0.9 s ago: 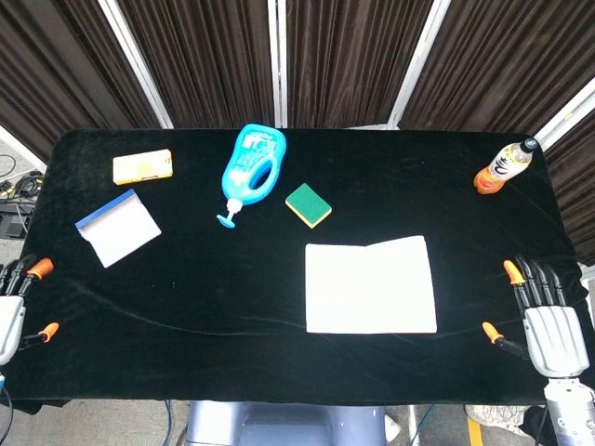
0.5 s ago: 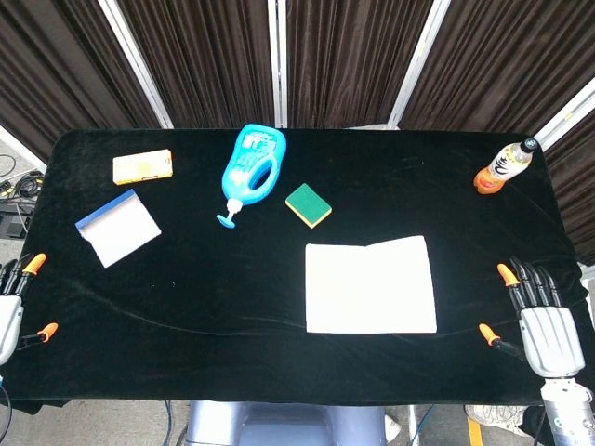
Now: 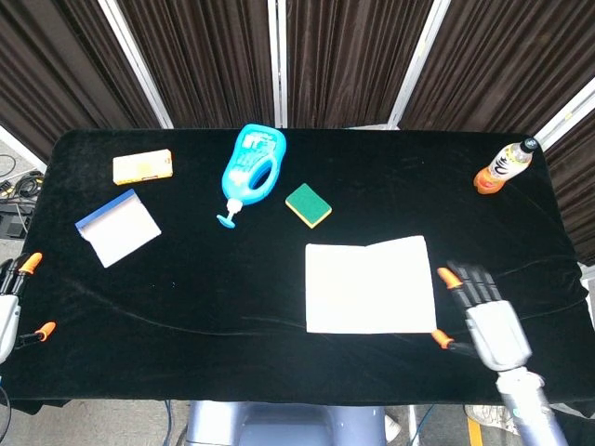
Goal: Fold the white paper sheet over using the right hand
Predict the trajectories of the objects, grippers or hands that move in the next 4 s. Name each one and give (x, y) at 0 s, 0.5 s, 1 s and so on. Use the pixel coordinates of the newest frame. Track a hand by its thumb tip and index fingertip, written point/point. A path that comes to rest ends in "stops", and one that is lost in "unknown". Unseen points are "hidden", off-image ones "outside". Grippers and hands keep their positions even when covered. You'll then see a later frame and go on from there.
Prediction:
white paper notebook: (370, 286) (370, 286) (370, 286) (370, 286) (370, 286) (376, 275) (392, 256) (402, 244) (413, 240)
left robot hand: (53, 323)/(40, 255) (45, 321)/(27, 251) (34, 317)/(11, 248) (25, 313)/(2, 245) (22, 313)/(0, 244) (30, 314)/(2, 244) (34, 313)/(5, 244) (38, 313)/(9, 244) (41, 313)/(13, 244)
right robot hand: (434, 332)/(441, 269) (361, 345)/(360, 279) (340, 343)/(338, 281) (329, 339)/(327, 281) (327, 335)/(326, 280) (333, 315)/(330, 272) (360, 296)/(370, 255) (381, 279)/(397, 240) (410, 263)/(431, 227)

